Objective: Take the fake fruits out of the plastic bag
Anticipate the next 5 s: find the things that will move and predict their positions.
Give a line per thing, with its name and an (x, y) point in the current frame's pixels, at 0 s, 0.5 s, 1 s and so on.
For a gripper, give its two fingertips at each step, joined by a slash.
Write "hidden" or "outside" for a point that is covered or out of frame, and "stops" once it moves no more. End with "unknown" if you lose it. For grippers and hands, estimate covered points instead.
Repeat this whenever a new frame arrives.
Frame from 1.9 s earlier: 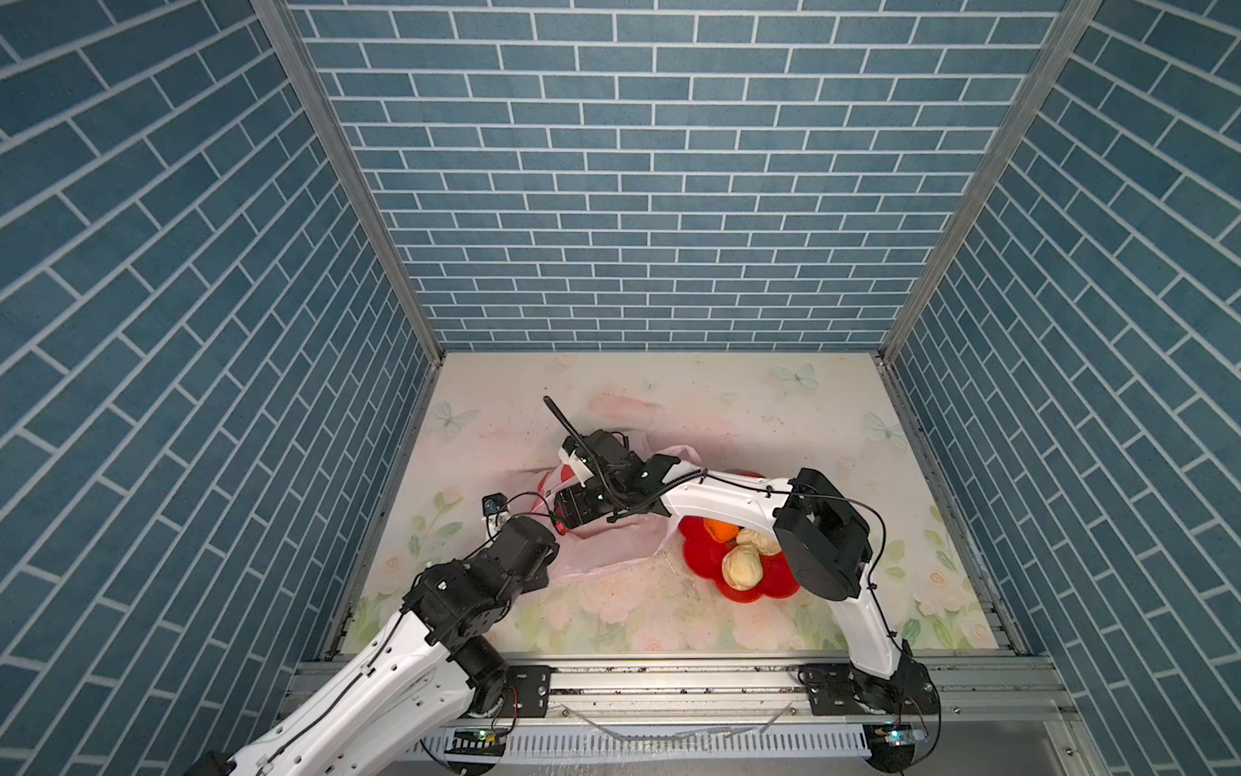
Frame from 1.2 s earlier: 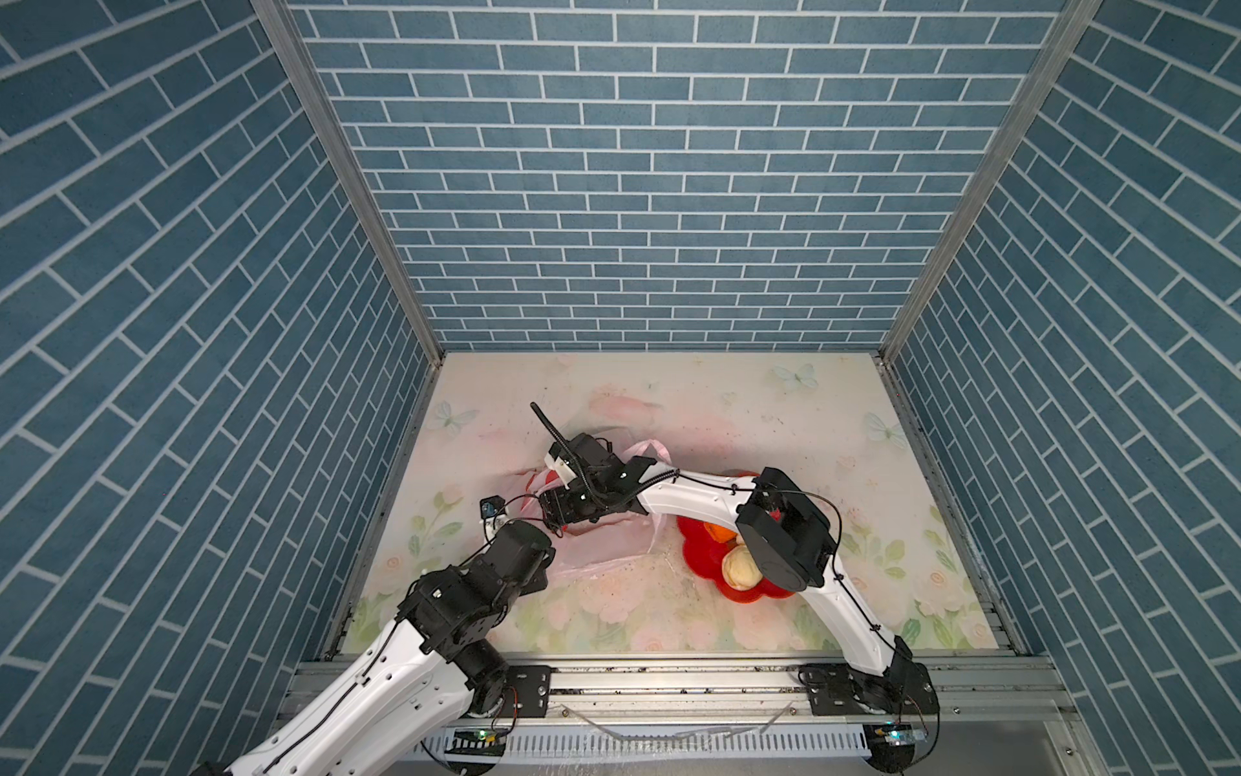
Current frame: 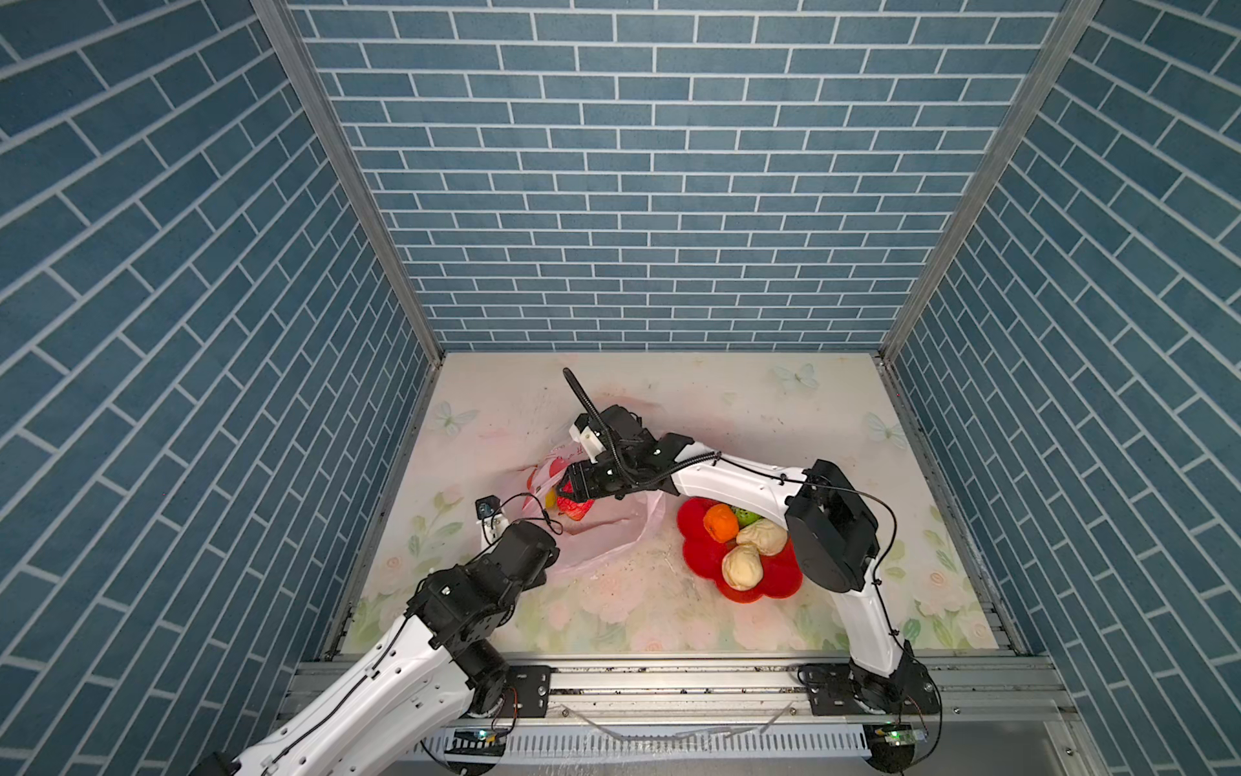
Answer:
red fake fruit: (574, 502) (586, 499) (594, 482) (619, 462) (683, 470) (706, 508) (715, 524) (709, 542) stops
robot's right gripper: (556, 493)/(578, 488) (569, 492)/(592, 485) (573, 483)/(595, 474) (605, 450)/(628, 439) (671, 465)/(697, 455) (695, 489)/(720, 481) (701, 511)/(726, 504) (696, 532)/(720, 526) (691, 537)/(715, 531) stops

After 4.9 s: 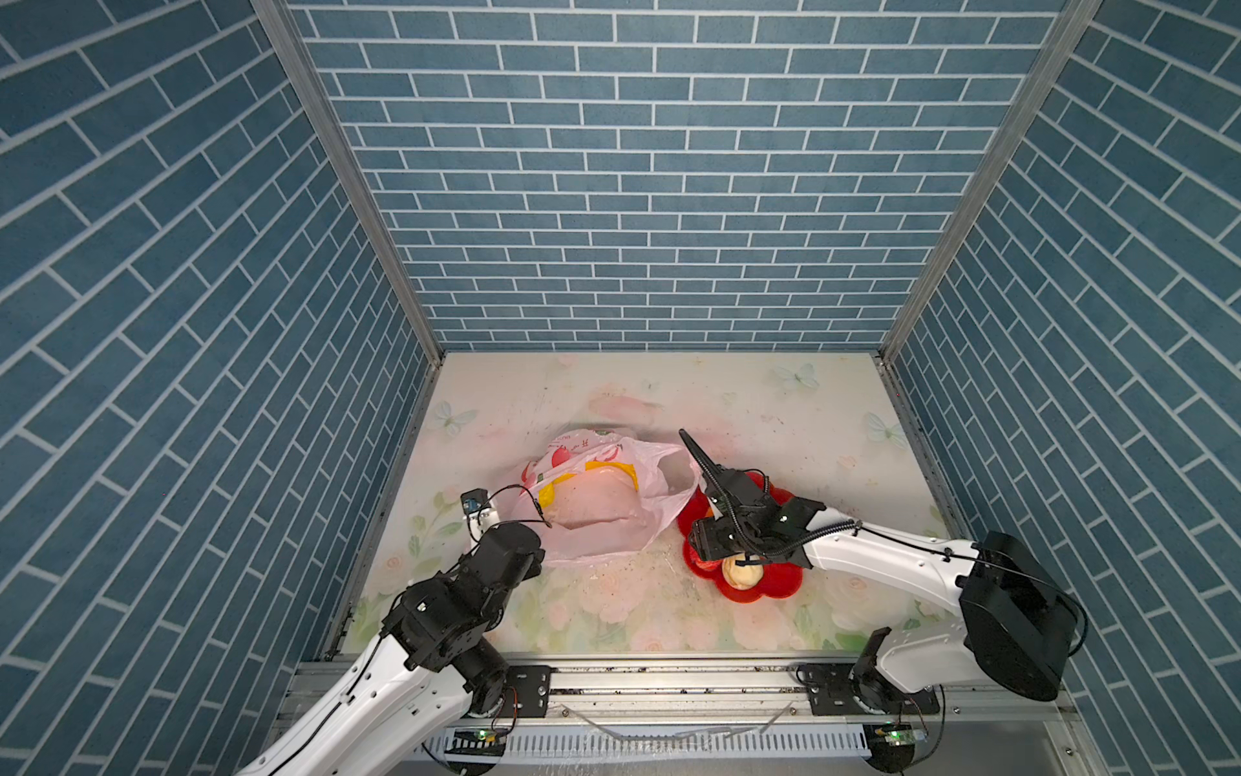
pink plastic bag: (603, 497) (603, 497) (603, 500) (602, 504) (600, 504) (598, 506) (594, 506) (589, 506) (585, 505) stops
robot's right gripper: (690, 541)/(716, 534) (690, 540)/(723, 532) (711, 525)/(742, 518) (687, 487)/(711, 477) (592, 499)/(609, 488) (567, 509)/(585, 501) (543, 501)/(572, 491) (528, 499)/(562, 493) (519, 494)/(549, 492) (522, 489)/(542, 489) (529, 483)/(534, 483)

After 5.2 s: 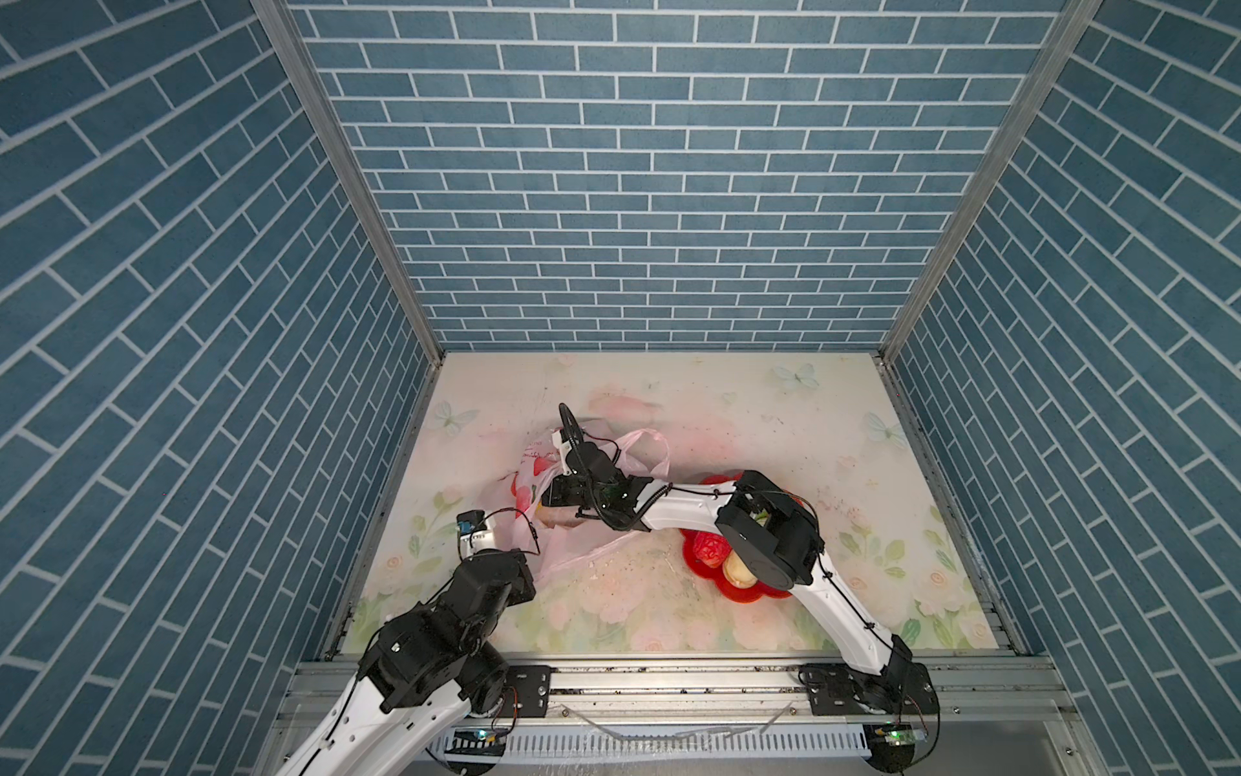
robot's right gripper: (532, 483)/(534, 483) (538, 486)/(539, 486) (536, 489)/(548, 489) (530, 498)/(552, 497) (515, 501)/(541, 498) (507, 516)/(537, 510) (499, 520)/(529, 514) (498, 522)/(516, 518) (504, 516)/(516, 514) (528, 501)/(539, 500) (539, 494)/(550, 493)

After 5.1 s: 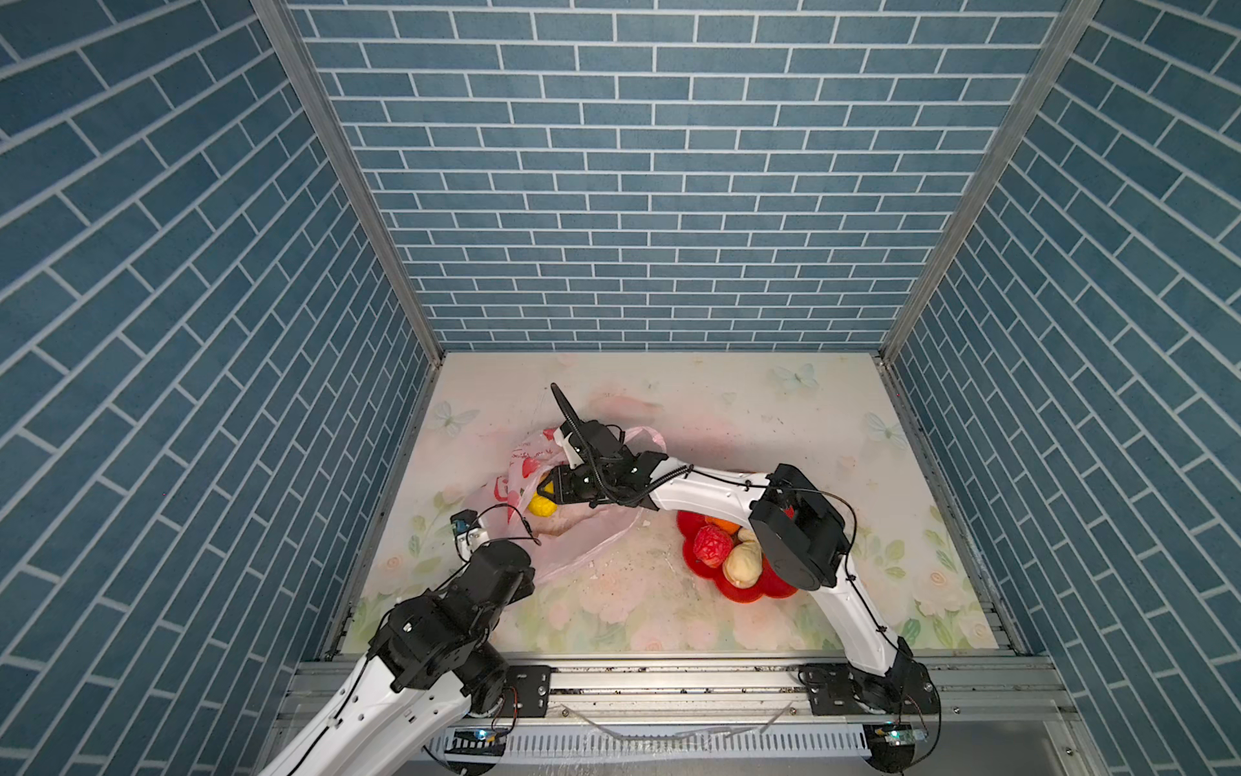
pink plastic bag: (566, 502) (575, 488) (579, 483) stops
yellow fake lemon: (545, 501) (552, 487) (581, 490) (630, 479) (689, 486) (748, 494) (786, 500) stops
robot's left gripper: (512, 559)/(513, 558) (523, 525)/(524, 525) (522, 518)/(524, 517) (524, 524)/(525, 524) (527, 529)/(529, 529) stops
robot's right gripper: (539, 490)/(550, 489) (551, 485)/(562, 482) (571, 484)/(583, 480) (640, 473)/(654, 468) (752, 482)/(767, 481) (785, 485)/(800, 486) (783, 492)/(798, 492) (780, 494)/(794, 495) (776, 495)/(795, 496) (771, 495)/(801, 497) (772, 489)/(807, 491)

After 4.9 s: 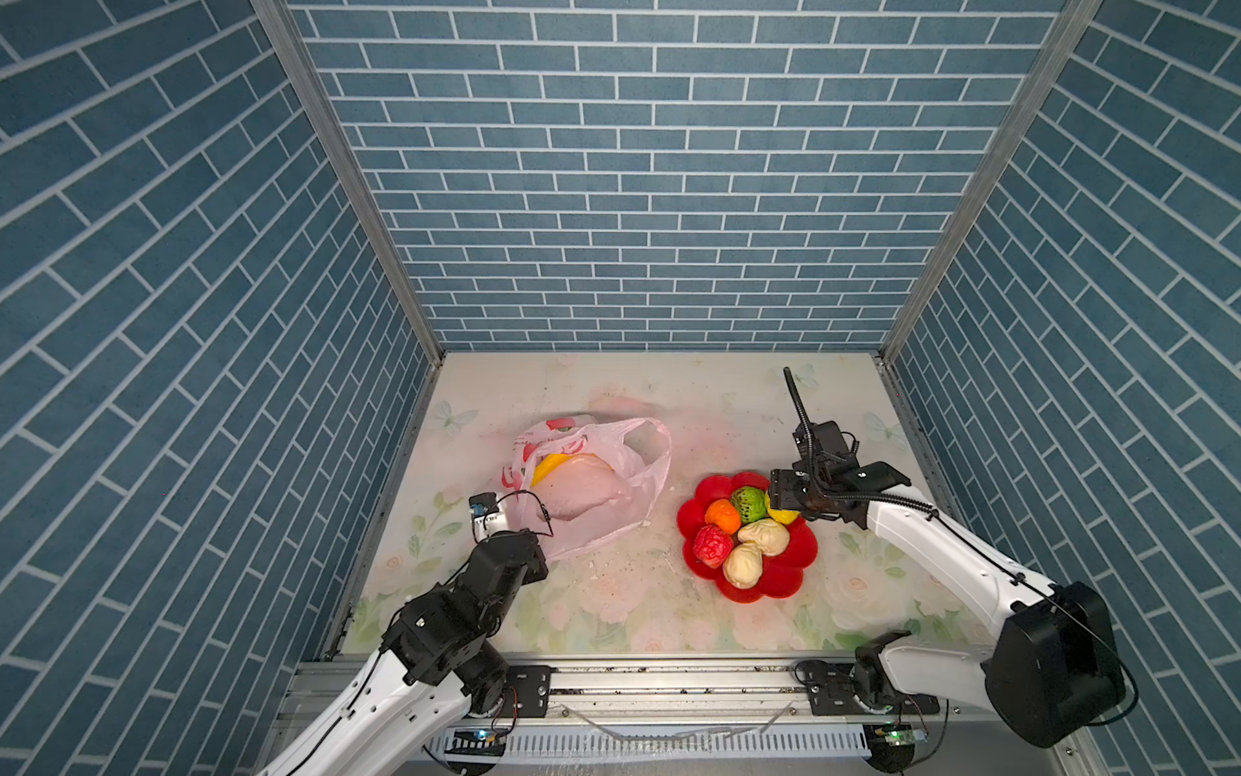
pink plastic bag: (586, 485) (588, 486) (587, 492) (583, 496) (580, 499) (580, 499) (580, 499) (587, 502) (589, 512) stops
robot's left gripper: (529, 533)/(530, 532) (528, 529)/(534, 528) (508, 525)/(537, 520) (513, 477)/(566, 481) (524, 468)/(563, 481) (515, 466)/(545, 478) (526, 469)/(530, 470) (537, 458)/(538, 459) (543, 470)/(544, 470) (551, 491)/(553, 491) (552, 492)/(553, 492)
robot's right gripper: (771, 491)/(806, 493) (770, 482)/(805, 485) (763, 472)/(797, 476) (755, 458)/(787, 462) (760, 452)/(792, 456) (755, 455)/(785, 458) (728, 470)/(758, 470) (655, 485)/(683, 479) (584, 477)/(606, 475) (566, 475)/(591, 473) (562, 485)/(587, 486)

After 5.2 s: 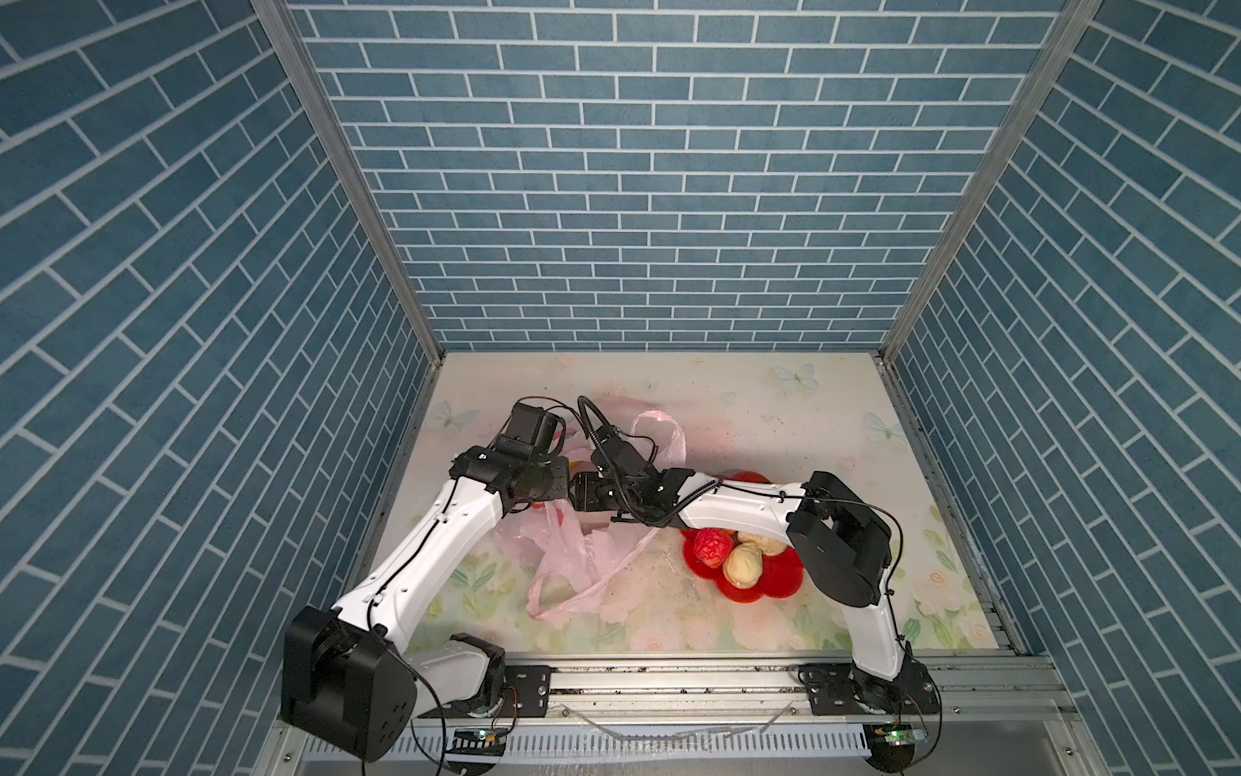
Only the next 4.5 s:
yellow fake banana: (586, 471) (584, 473) (582, 481) hidden hidden (576, 497) (576, 495) hidden (578, 497) (578, 497)
robot's left gripper: (552, 481)/(553, 481) (551, 467)/(553, 467) (553, 465)/(554, 465) (556, 467)/(557, 467) (559, 477)/(560, 477) (547, 500)/(548, 500) (551, 500)/(552, 500) (561, 506)/(562, 506) stops
robot's right gripper: (564, 491)/(589, 490) (562, 512)/(585, 507) (567, 527)/(587, 518) (564, 519)/(586, 512) (559, 483)/(584, 483) (563, 492)/(590, 490) (567, 489)/(595, 486) (562, 493)/(589, 493) (566, 491)/(580, 491) (574, 488)/(580, 487)

